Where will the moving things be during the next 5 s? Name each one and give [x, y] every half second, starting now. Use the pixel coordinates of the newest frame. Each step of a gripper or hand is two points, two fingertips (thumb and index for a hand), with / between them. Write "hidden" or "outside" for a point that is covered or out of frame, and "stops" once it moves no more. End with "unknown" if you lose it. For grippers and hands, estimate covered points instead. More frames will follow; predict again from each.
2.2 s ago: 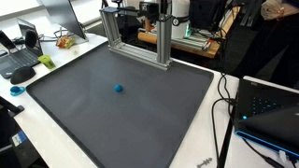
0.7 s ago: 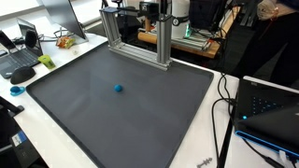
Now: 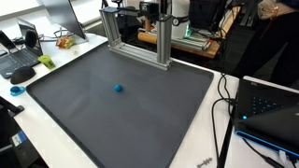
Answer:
gripper: outside outside outside/[153, 3] [137, 3]/[151, 6] [139, 6]/[153, 10] [139, 6]/[153, 9] [139, 6]/[154, 9] [142, 9]/[152, 11] [143, 10]/[150, 11] [140, 8]/[148, 10] [141, 8]/[150, 10]

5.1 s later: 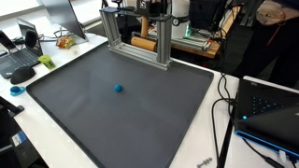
wooden roller with black grip block: [146, 27] [145, 29] [144, 32] [131, 44] [120, 56] [117, 63] [116, 67] [115, 70] [116, 71] [115, 72] [114, 74]
human hand: outside outside outside outside [273, 2]/[269, 10] [271, 3]/[265, 13] [271, 5]/[264, 18] [271, 6]/[263, 20] [272, 8]/[265, 22] [272, 11]/[263, 26] [270, 14]/[259, 29]
gripper: [141, 8]/[150, 10] [141, 10]/[151, 12] [139, 12]/[148, 14] [123, 25]/[132, 28] [112, 39]/[120, 42] [110, 46]/[117, 50] [110, 52]/[116, 56] [110, 55]/[116, 59] [111, 56]/[117, 60] [110, 57]/[116, 61] [108, 59]/[115, 63]

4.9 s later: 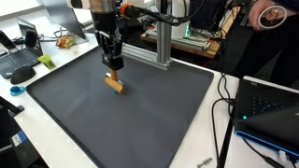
wooden roller with black grip block: [114, 74] [114, 75] [114, 75] [114, 77] [114, 78] [112, 80] [111, 82] [110, 84] [115, 73] [119, 63] [114, 62]
human hand: [270, 14]/[260, 29] [270, 16]/[260, 31] [268, 20]/[258, 34] [268, 23]/[258, 36] [269, 26]/[259, 39] [269, 25]/[260, 39] [270, 23]/[261, 37] [271, 20]/[262, 35] [277, 10]/[270, 19] [283, 0]/[277, 5] outside
gripper: [108, 59]/[115, 63] [108, 60]/[114, 64] [109, 61]/[115, 65] [109, 61]/[115, 66] [108, 63]/[114, 67] [107, 64]/[113, 69] [106, 66]/[113, 70] [104, 70]/[111, 74] [104, 67]/[112, 72] [110, 44]/[121, 47] [108, 44]/[119, 47]

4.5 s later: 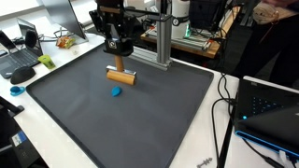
wooden roller with black grip block: [120, 63] [115, 62] [110, 62] [109, 72] [110, 78] [110, 78] [110, 78] [110, 76] stops
human hand: [283, 0]/[277, 5] outside outside [290, 1]/[285, 6] [289, 1]/[283, 7] [289, 3]/[282, 9] [289, 4]/[282, 11] [289, 4]/[282, 10] [291, 3]/[284, 10] outside outside
gripper: [110, 45]/[122, 48] [108, 44]/[119, 46] [100, 49]/[111, 49] [99, 62]/[110, 60] [100, 68]/[111, 66] [100, 68]/[111, 66] [100, 68]/[111, 66] [101, 67]/[111, 65] [101, 65]/[111, 63] [103, 67]/[113, 64] [105, 67]/[115, 65]

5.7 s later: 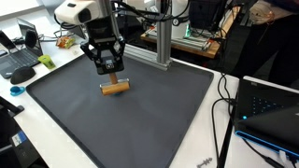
human hand: outside [294, 2]/[290, 7] [294, 5]/[287, 13] [291, 7]/[285, 17] [289, 8]/[283, 17] [287, 7]/[281, 16] [286, 7]/[281, 16] [286, 7]/[281, 16] [286, 7]/[281, 16] stops

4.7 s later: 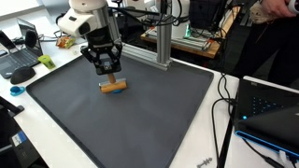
wooden roller with black grip block: [111, 77] [110, 73] [110, 70] [109, 70] [109, 70] [109, 66] [108, 62] [110, 63] [107, 62] [108, 68] [107, 70]
blue dough: [117, 91] hidden hidden hidden hidden hidden [116, 81] [116, 81] [116, 81] hidden [117, 78]
gripper: [103, 68]/[113, 67] [103, 67]/[114, 66] [102, 64]/[112, 62] [102, 64]/[112, 62] [101, 61]/[112, 60] [101, 57]/[113, 56] [98, 50]/[109, 51] [101, 49]/[109, 52] [98, 47]/[105, 51] [100, 56]/[106, 60] [100, 57]/[105, 61]

